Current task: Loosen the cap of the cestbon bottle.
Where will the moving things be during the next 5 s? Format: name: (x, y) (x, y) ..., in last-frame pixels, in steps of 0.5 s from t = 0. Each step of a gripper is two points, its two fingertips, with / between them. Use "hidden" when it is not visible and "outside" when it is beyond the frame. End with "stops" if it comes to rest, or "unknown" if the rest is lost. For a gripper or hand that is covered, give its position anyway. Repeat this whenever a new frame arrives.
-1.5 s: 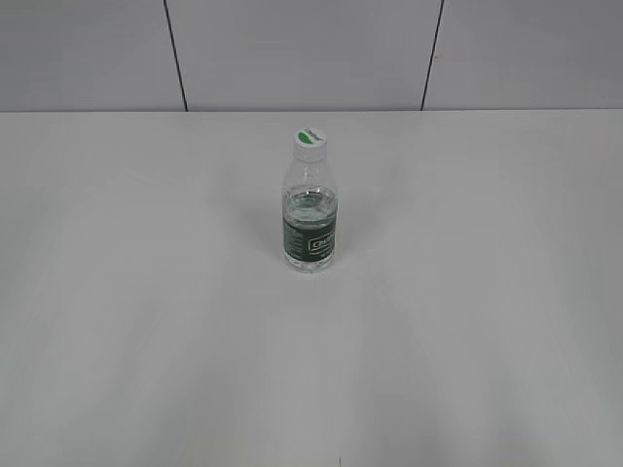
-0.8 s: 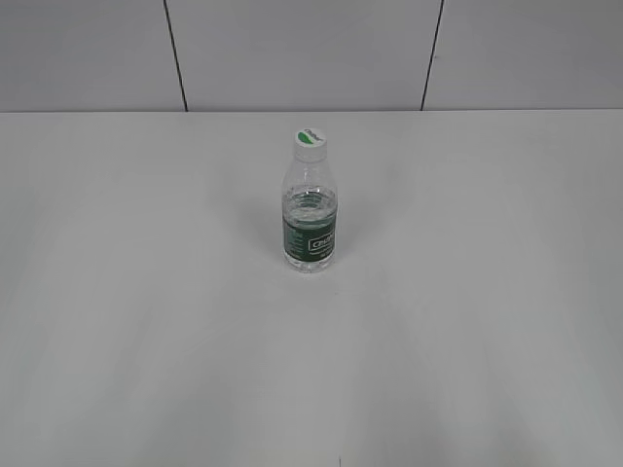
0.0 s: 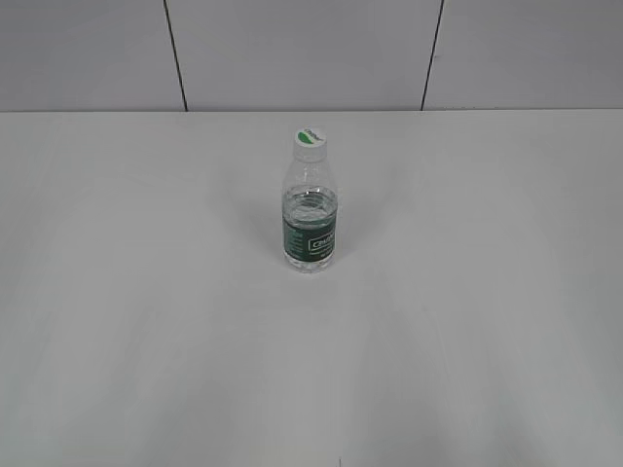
robot's left gripper: outside outside outside outside outside outside/(21, 108) (76, 201)/(119, 222) (173, 207)/(199, 236) (224, 210)/(238, 240) (278, 215)/(287, 249) (311, 211)/(320, 247)

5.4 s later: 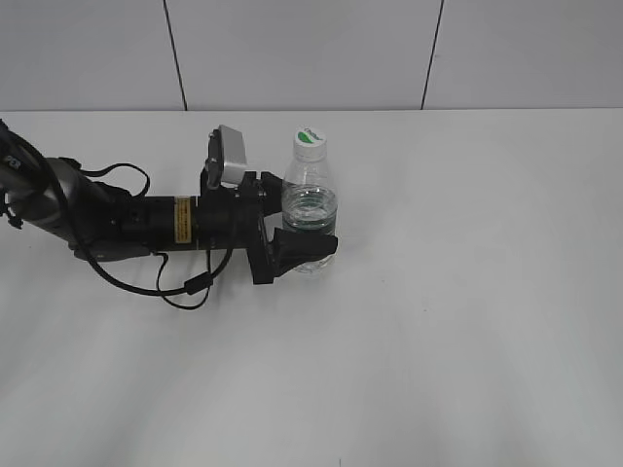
robot's right gripper: outside outside outside outside outside outside outside (522, 88)/(565, 72) (359, 84)/(396, 66) (299, 121)/(332, 103) (295, 143)/(323, 124)

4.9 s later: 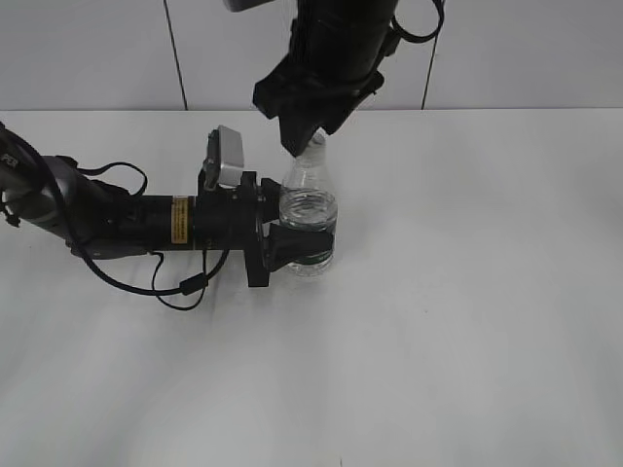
robot's right gripper: (294, 148)/(322, 129) (292, 144)/(319, 125) (288, 144)/(316, 125) (292, 150)/(317, 133) (297, 149)/(314, 133) (308, 154)/(303, 131) (312, 154)/(300, 131) (294, 134)/(293, 92) (280, 112)/(324, 93) (288, 140)/(331, 122) (293, 149)/(326, 134)

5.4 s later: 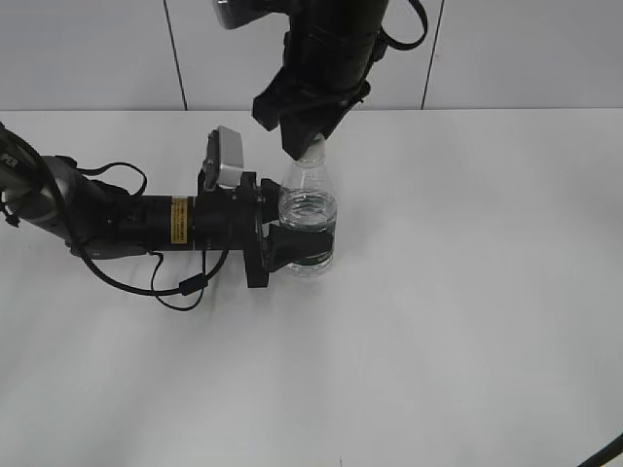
white bottle cap with green logo: (309, 145) (309, 145) (309, 144) (309, 144) (309, 144) (310, 143) (311, 143) (310, 142) (310, 142) (313, 114) (321, 98)
robot's right gripper: (298, 150)/(316, 135) (312, 154)/(303, 131) (316, 161)/(303, 119) (286, 139)/(329, 112) (292, 130)/(344, 113) (292, 146)/(337, 131) (299, 145)/(323, 134) (308, 150)/(307, 127) (312, 150)/(303, 127) (313, 126)/(303, 100) (312, 108)/(316, 84)

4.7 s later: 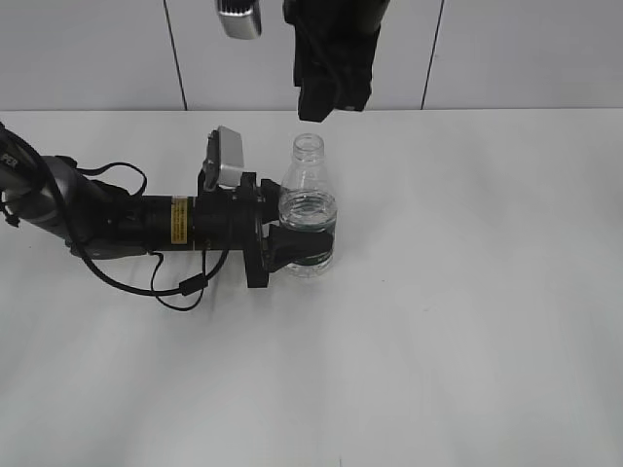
white bottle cap with green logo: (314, 102) (325, 96) (426, 117) (432, 192) (434, 243) (433, 258) stops
robot's left gripper: (325, 214)/(331, 239) (325, 214)/(331, 239) (325, 214)/(331, 239) (325, 214)/(331, 239) (326, 214)/(331, 239) (326, 214)/(331, 239) (326, 217)/(331, 242) (311, 226)/(314, 264) (251, 213)/(254, 245) (194, 129)/(211, 160) (77, 92)/(113, 113)
robot's right gripper: (312, 113)/(306, 87) (325, 102)/(333, 79) (411, 125)/(427, 112) (430, 214)/(447, 203) (420, 257)/(437, 247) (411, 260)/(441, 245) (407, 258)/(444, 240) (409, 234)/(448, 215) (413, 235)/(451, 216) (412, 203)/(450, 182) (437, 111)/(475, 83)

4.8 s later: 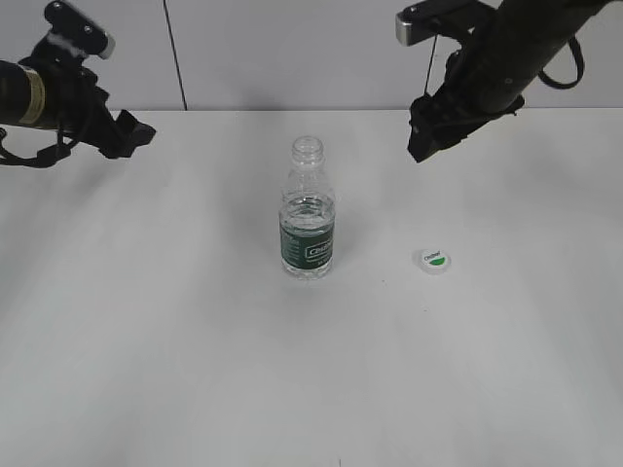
robot's left gripper: (112, 101)/(145, 127) (11, 94)/(52, 109) outside/(2, 206) outside outside outside outside stops
robot's right gripper: (421, 152)/(458, 128) (481, 68)/(524, 35) (541, 65)/(588, 29) (588, 71)/outside outside outside outside stops

